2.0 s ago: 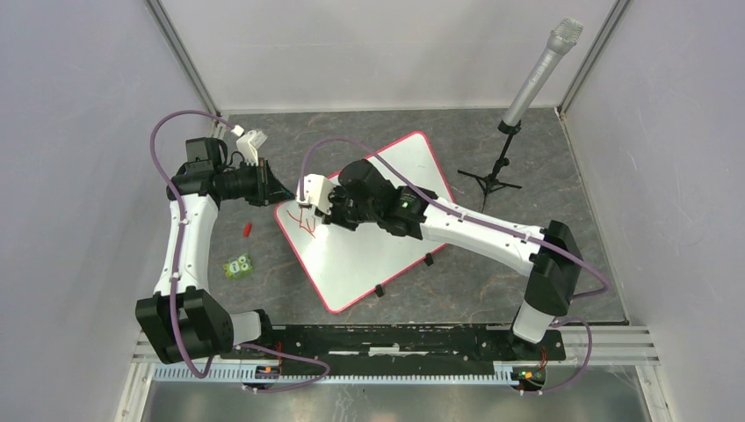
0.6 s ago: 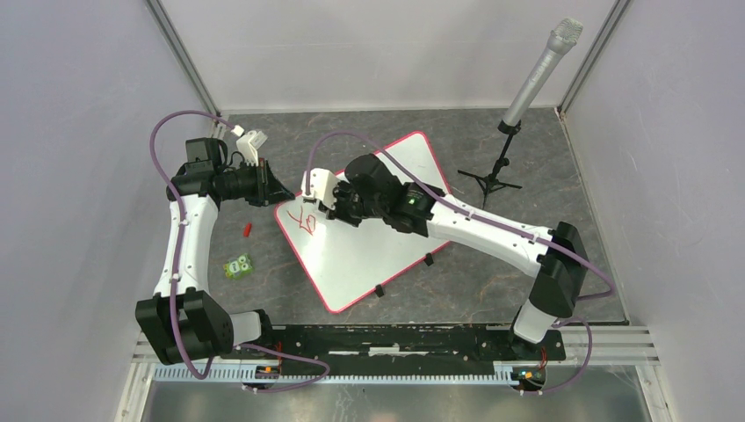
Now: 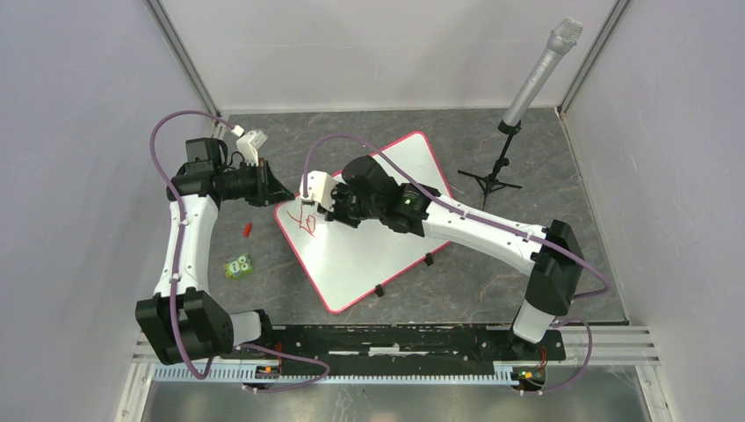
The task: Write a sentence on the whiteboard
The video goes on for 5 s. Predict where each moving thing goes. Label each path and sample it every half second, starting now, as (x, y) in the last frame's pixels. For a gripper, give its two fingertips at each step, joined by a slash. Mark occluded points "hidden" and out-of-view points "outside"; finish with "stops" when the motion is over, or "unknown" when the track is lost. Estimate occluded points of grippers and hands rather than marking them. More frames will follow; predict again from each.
red marker pen: (321, 216) (326, 221) (329, 219) (328, 213) (331, 215) (338, 219) (345, 216) (352, 199) (352, 197) (356, 193) (357, 193)
robot's right gripper: (329, 211)/(329, 209) (333, 217)/(334, 214) (337, 221)/(338, 218) (337, 206)/(338, 203) (336, 206)/(336, 203) (345, 217)/(346, 214) (350, 212)/(351, 209) (357, 199)/(358, 197) (355, 197)/(356, 194) (362, 190)/(363, 188) (361, 191)/(362, 189)

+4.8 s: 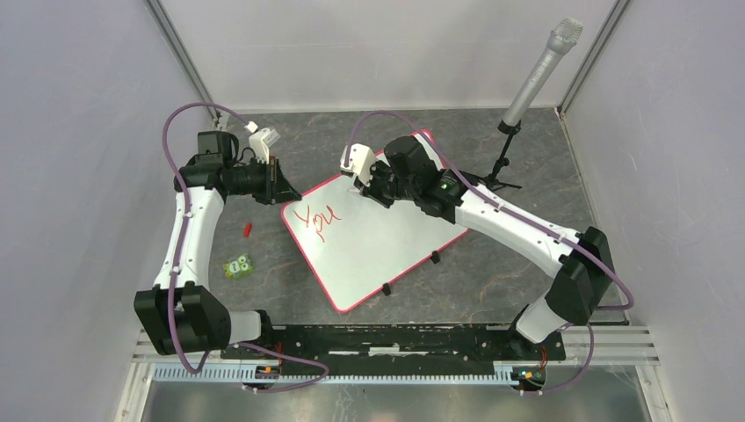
red marker pen: (359, 191) (355, 195) (358, 208) (363, 201) (368, 190) (369, 186) (368, 196) (372, 192) (374, 191) (376, 191) (378, 183)
robot's right gripper: (362, 190)/(363, 188) (359, 194)/(360, 191) (363, 208)/(364, 205) (369, 199)/(370, 197) (377, 188)/(378, 186) (372, 183)/(373, 181) (370, 200)/(371, 197) (378, 189)/(379, 187) (377, 186)/(378, 183) (382, 194)/(383, 192) (383, 181)/(384, 178)

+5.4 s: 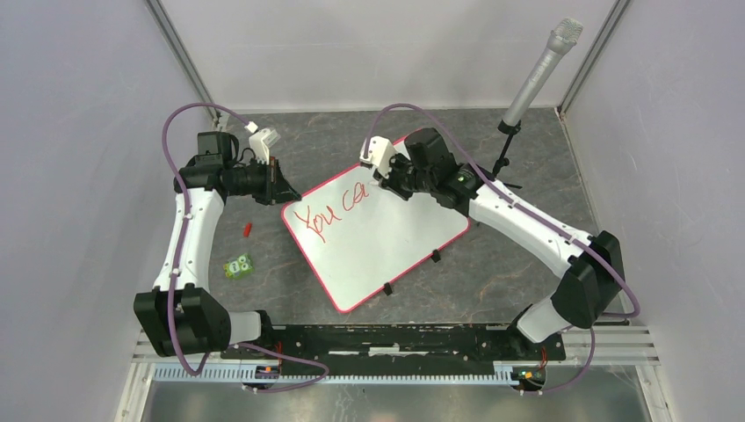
red marker pen: (376, 184) (380, 192) (383, 191) (386, 188) (389, 186) (390, 184) (390, 186) (389, 200) (375, 227) (358, 251) (351, 261)
robot's right gripper: (382, 183)/(383, 181) (387, 193)/(388, 191) (383, 179)/(383, 177) (390, 176)/(391, 174) (396, 186)/(397, 184) (400, 181)/(401, 179) (401, 183)/(402, 180) (393, 194)/(394, 192) (381, 228)/(381, 226) (362, 252)/(362, 250) (354, 263)/(354, 261)

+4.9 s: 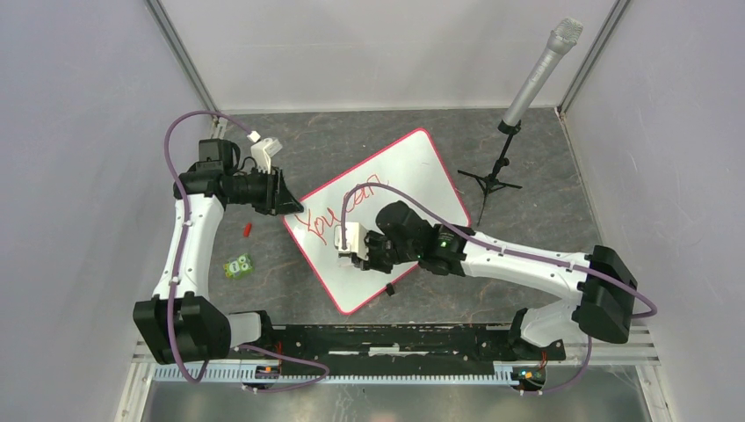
red marker pen: (350, 260) (352, 266) (352, 266) (353, 266) (354, 265) (356, 255) (358, 267) (355, 270) (366, 253) (365, 255) (364, 259)
robot's right gripper: (356, 262)/(356, 260) (354, 263)/(354, 260) (355, 260)/(355, 257) (358, 261)/(358, 258) (361, 259)/(361, 257) (360, 247)/(360, 245) (367, 266)/(367, 264) (355, 267)/(355, 264) (371, 249)/(371, 247) (370, 252)/(370, 250) (370, 259)/(370, 256)

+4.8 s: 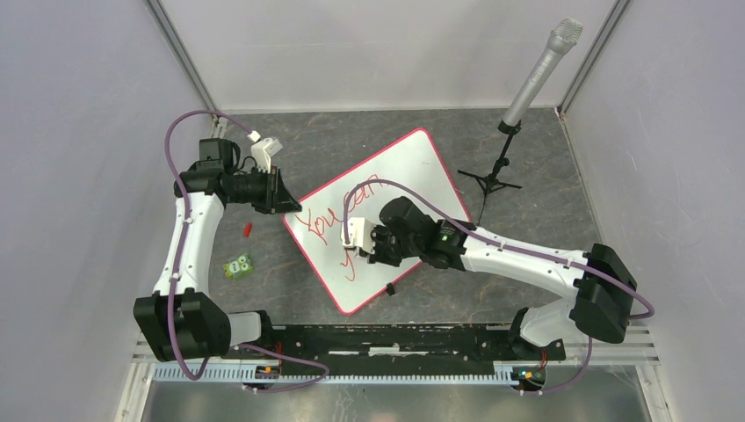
red marker pen: (363, 258) (367, 263) (365, 255) (364, 253) (367, 250) (370, 247) (372, 244) (377, 251) (383, 252) (389, 237) (387, 237)
robot's right gripper: (368, 255)/(368, 252) (373, 259)/(373, 256) (372, 249)/(372, 246) (371, 248)/(371, 246) (377, 248)/(377, 245) (381, 253)/(381, 251) (382, 237)/(382, 235) (386, 252)/(387, 250) (389, 249)/(389, 246) (396, 235)/(396, 232) (394, 235)/(395, 232)

